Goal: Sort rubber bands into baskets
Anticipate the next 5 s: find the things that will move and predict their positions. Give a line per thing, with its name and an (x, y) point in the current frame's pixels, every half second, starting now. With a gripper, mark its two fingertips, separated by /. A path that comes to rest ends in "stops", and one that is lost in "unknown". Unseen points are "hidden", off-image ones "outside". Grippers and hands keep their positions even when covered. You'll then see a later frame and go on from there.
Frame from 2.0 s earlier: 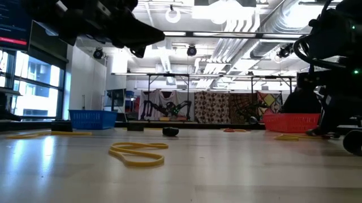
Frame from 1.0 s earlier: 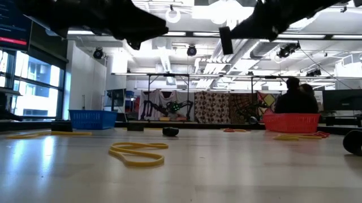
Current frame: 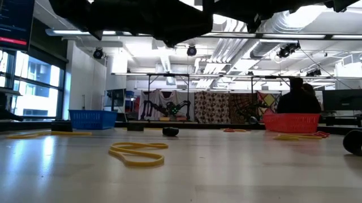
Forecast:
black rectangular block: (208, 10) (209, 11) (205, 14) (180, 22) (139, 46) (113, 77) (97, 95) hidden hidden hidden hidden
robot's left gripper: (211, 28)/(211, 19) (211, 21)/(211, 20) (211, 22)/(211, 22) (183, 31)/(183, 31) (129, 52)/(129, 52) (99, 82)/(99, 82) (91, 105)/(91, 105) (89, 119)/(89, 119) (89, 117)/(91, 118) (92, 108)/(94, 110) (112, 90)/(115, 91)
robot's right gripper: (210, 10)/(210, 10) (210, 10)/(210, 10) (210, 12)/(210, 16) (219, 18)/(222, 22) (223, 47)/(224, 47) (222, 50)/(222, 50) (222, 50)/(222, 50) (223, 52)/(223, 52) (222, 54)/(222, 54) (222, 61)/(222, 61) (218, 83)/(222, 83)

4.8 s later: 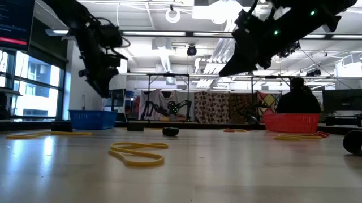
yellow rubber band: (139, 154) (139, 154) (139, 154) (139, 154) (139, 154) (139, 154) (139, 154) (138, 148) (138, 130) (162, 110) (177, 95)
robot's left gripper: (104, 97)/(107, 98) (123, 82)/(126, 82) (136, 70)/(135, 68) (109, 54)/(100, 49) (123, 80)/(107, 74) (137, 118)/(114, 117) (139, 144)/(111, 149) (129, 148)/(116, 152) (137, 105)/(136, 105) (159, 81)/(159, 81) (174, 51)/(174, 51)
robot's right gripper: (220, 75)/(221, 76) (219, 86)/(223, 86) (220, 89)/(223, 90) (216, 82)/(219, 84) (215, 81)/(218, 83) (215, 80)/(218, 83) (214, 79)/(217, 82) (214, 78)/(217, 81) (216, 55)/(218, 61) (181, 52)/(188, 61) (183, 49)/(189, 59)

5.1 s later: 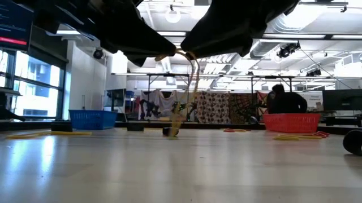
yellow rubber band: (180, 92) (188, 79) hidden hidden hidden hidden hidden hidden hidden hidden hidden
robot's left gripper: (175, 50)/(175, 50) (177, 42)/(176, 42) (179, 30)/(173, 18) (179, 33)/(172, 19) (179, 33)/(172, 19) (179, 33)/(172, 19) (179, 33)/(172, 19) (178, 39)/(171, 26) (165, 44)/(163, 40) (163, 82)/(163, 82) (167, 109)/(167, 113)
robot's right gripper: (184, 49)/(188, 57) (185, 56)/(185, 56) (241, 27)/(241, 27) outside outside outside outside outside outside (282, 43)/(281, 43) (219, 86)/(219, 86)

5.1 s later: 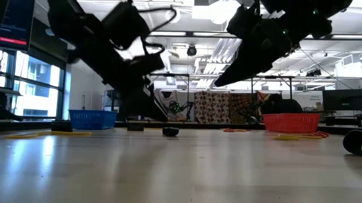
black rounded object: (170, 131) (170, 131) (170, 131) (170, 131) (165, 125) (144, 99) (115, 80) (95, 97) hidden hidden hidden
robot's left gripper: (166, 115)/(167, 120) (174, 115)/(175, 121) (173, 120)/(174, 125) (177, 128)/(178, 135) (174, 132)/(174, 136) (154, 92)/(154, 92) (115, 73)/(115, 73) (98, 93)/(98, 93) (100, 105)/(100, 105) (103, 115)/(103, 115) (104, 114)/(107, 115)
robot's right gripper: (217, 85)/(217, 85) (216, 86)/(216, 86) (215, 85)/(215, 85) (215, 84)/(215, 84) (214, 84)/(214, 84) (214, 83)/(214, 83) (211, 79)/(211, 79) (209, 76)/(209, 76) stops

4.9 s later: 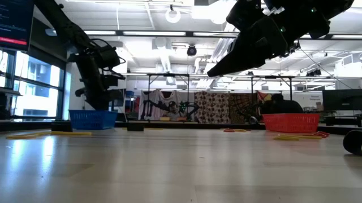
red rubber band: (234, 130) (234, 130) (234, 130) (234, 130) (234, 130) (234, 130) (234, 130) (233, 130) (223, 124) (210, 104) (255, 81)
robot's left gripper: (104, 114)/(106, 115) (103, 111)/(107, 112) (105, 100)/(108, 102) (131, 79)/(132, 79) (139, 68)/(139, 68) stops
robot's right gripper: (209, 75)/(209, 75) (208, 75)/(208, 75) (209, 82)/(209, 82) (216, 93)/(217, 93) (224, 105)/(231, 106) (225, 120)/(231, 121) (228, 130)/(233, 131) (228, 131)/(229, 131) (216, 122)/(217, 122) (212, 96)/(212, 96) (257, 72)/(257, 72)

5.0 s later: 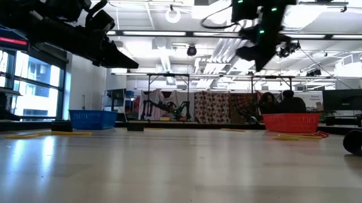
red rubber band: (255, 81) (276, 98) (289, 108) hidden hidden hidden hidden hidden hidden hidden hidden
robot's left gripper: (138, 66)/(138, 66) (139, 64)/(139, 64) (139, 64)/(139, 64) (139, 64)/(139, 64) (139, 64)/(139, 64) (139, 64)/(139, 64) (139, 65)/(139, 65) (124, 55)/(124, 55) (48, 41)/(46, 40) outside outside
robot's right gripper: (257, 72)/(257, 72) (286, 86)/(286, 86) (289, 105)/(289, 105) (290, 112)/(290, 112) (290, 119)/(291, 119) (287, 126)/(292, 126) (286, 121)/(292, 121) (265, 94)/(265, 94) (247, 74)/(247, 74) (241, 75)/(241, 75) (239, 77)/(239, 78)

